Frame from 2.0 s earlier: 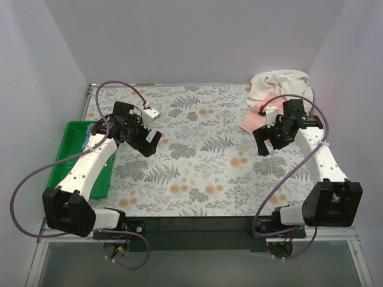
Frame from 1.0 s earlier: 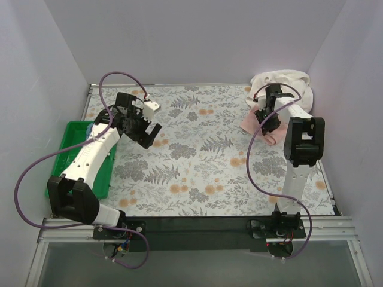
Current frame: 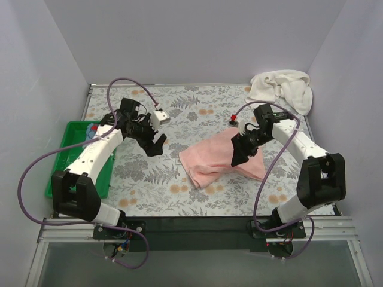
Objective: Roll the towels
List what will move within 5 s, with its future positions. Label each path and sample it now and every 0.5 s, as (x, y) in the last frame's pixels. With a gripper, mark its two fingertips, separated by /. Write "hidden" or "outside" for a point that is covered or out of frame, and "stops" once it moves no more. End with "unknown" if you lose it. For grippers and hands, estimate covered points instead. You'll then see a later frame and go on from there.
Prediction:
pink towel: (222, 158) (222, 157) (224, 157) (222, 157) (222, 158) (222, 152) (221, 160) (219, 174) stops
robot's left gripper: (156, 148)/(169, 150) (182, 167)/(191, 172) (190, 176)/(192, 177) (170, 154)/(177, 154) (161, 157)/(168, 154) (159, 143)/(165, 140) (153, 130)/(159, 127) (149, 133)/(157, 129) (139, 131)/(146, 125) stops
robot's right gripper: (231, 164)/(236, 160) (246, 176)/(254, 170) (246, 159)/(251, 154) (206, 152)/(209, 147) (193, 165)/(196, 159) (199, 166)/(199, 166) (202, 174)/(202, 174) (198, 199)/(197, 191) (196, 234)/(190, 214) (192, 217)/(191, 210) (198, 219)/(196, 206)

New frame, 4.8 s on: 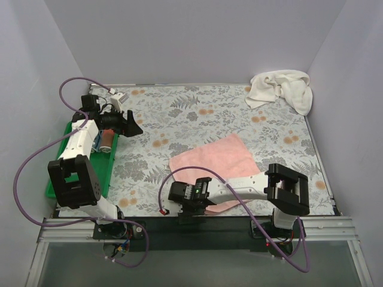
pink towel: (217, 175) (217, 175) (217, 176) (217, 176) (217, 176) (227, 167) (231, 170) (233, 170) (216, 163) (213, 160) (214, 160)
robot's left gripper: (138, 131)/(145, 125) (138, 131)/(145, 125) (138, 132)/(145, 126) (138, 132)/(145, 125) (139, 132)/(146, 126) (166, 151)/(175, 149) (174, 162)/(183, 162) (181, 157)/(181, 157) (145, 138)/(145, 138) (144, 129)/(155, 130) (154, 149)/(160, 149)
robot's right gripper: (197, 219)/(195, 203) (198, 222)/(196, 207) (198, 218)/(197, 209) (201, 218)/(200, 210) (200, 204)/(200, 204) (280, 148)/(280, 148) (291, 170)/(291, 170) (299, 167)/(299, 167) (294, 174)/(294, 174) (287, 146)/(293, 142) (266, 136)/(269, 135)

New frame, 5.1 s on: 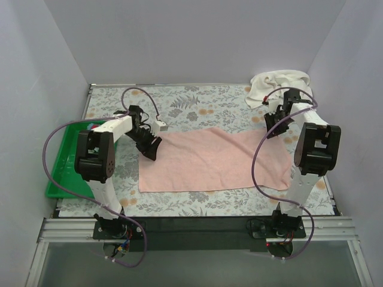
pink towel: (214, 160) (215, 147) (215, 145) stops
robot's left gripper: (155, 159)/(160, 159) (152, 146)/(158, 145) (149, 144)/(156, 144) (147, 157)/(153, 157) (149, 157)/(155, 157) (158, 163)/(162, 163) (148, 172)/(151, 172) (146, 160)/(155, 159) (151, 119)/(161, 118) stops
robot's right gripper: (268, 137)/(270, 136) (275, 122)/(279, 121) (278, 130)/(281, 128) (278, 168)/(279, 168) (290, 156)/(293, 155) (284, 167)/(286, 167) (289, 169)/(290, 168) (281, 163)/(290, 160) (296, 107)/(302, 105) (280, 110)/(285, 109) (277, 113)/(282, 112)

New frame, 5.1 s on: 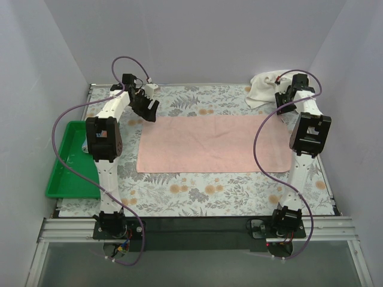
pink towel: (216, 144) (216, 144) (216, 144) (216, 144) (216, 144) (216, 142) (217, 141) (217, 145) (217, 150) stops
robot's left gripper: (150, 119)/(160, 117) (149, 120)/(160, 116) (151, 114)/(158, 112) (152, 117)/(155, 116) (154, 116)/(154, 116) (153, 112)/(153, 112) (150, 107)/(150, 107) (146, 116)/(146, 116) (144, 131)/(144, 131) (142, 139)/(142, 139) (145, 147)/(151, 146)
robot's right gripper: (278, 113)/(280, 112) (277, 113)/(277, 113) (278, 110)/(278, 110) (279, 110)/(279, 110) (281, 108)/(281, 108) (282, 105)/(282, 105) (287, 103)/(287, 103) (288, 112)/(288, 112) (290, 123)/(290, 123) (296, 141)/(296, 141) (292, 149)/(292, 149)

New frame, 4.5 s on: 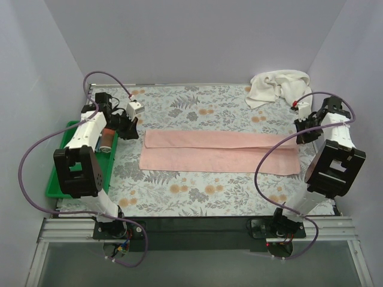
robot's left gripper: (142, 139)/(142, 139) (146, 147)/(152, 146) (151, 148)/(156, 147) (152, 147)/(155, 147) (153, 146)/(153, 146) (152, 137)/(152, 137) (147, 150)/(147, 150) (146, 159)/(146, 159) (144, 155)/(144, 155) (143, 172)/(143, 172) (143, 164)/(143, 164)
robot's right gripper: (297, 142)/(297, 142) (292, 149)/(292, 149) (292, 148)/(292, 148) (292, 148)/(292, 148) (292, 148)/(292, 148) (298, 142)/(298, 142) (299, 151)/(299, 151) (296, 160)/(296, 160) (302, 156)/(302, 156) (293, 169)/(293, 169) (297, 163)/(297, 163)

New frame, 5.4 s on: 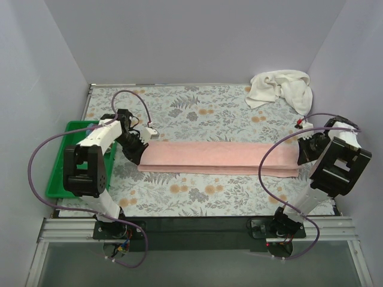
pink towel: (219, 158) (219, 158) (219, 158) (219, 153) (219, 150) (218, 149) (218, 149) (224, 148) (226, 148) stops
robot's left gripper: (143, 166)/(143, 166) (138, 165)/(147, 166) (150, 149)/(154, 149) (151, 151)/(154, 150) (151, 135)/(159, 133) (150, 135)/(159, 133) (150, 137)/(160, 135) stops
robot's right gripper: (298, 163)/(298, 163) (295, 162)/(302, 159) (278, 150)/(281, 148) (280, 152)/(283, 151) (294, 143)/(302, 142) (291, 152)/(299, 153) (289, 154)/(289, 154) (302, 145)/(302, 145) (297, 152)/(309, 154) (295, 160)/(303, 162) (297, 159)/(297, 159)

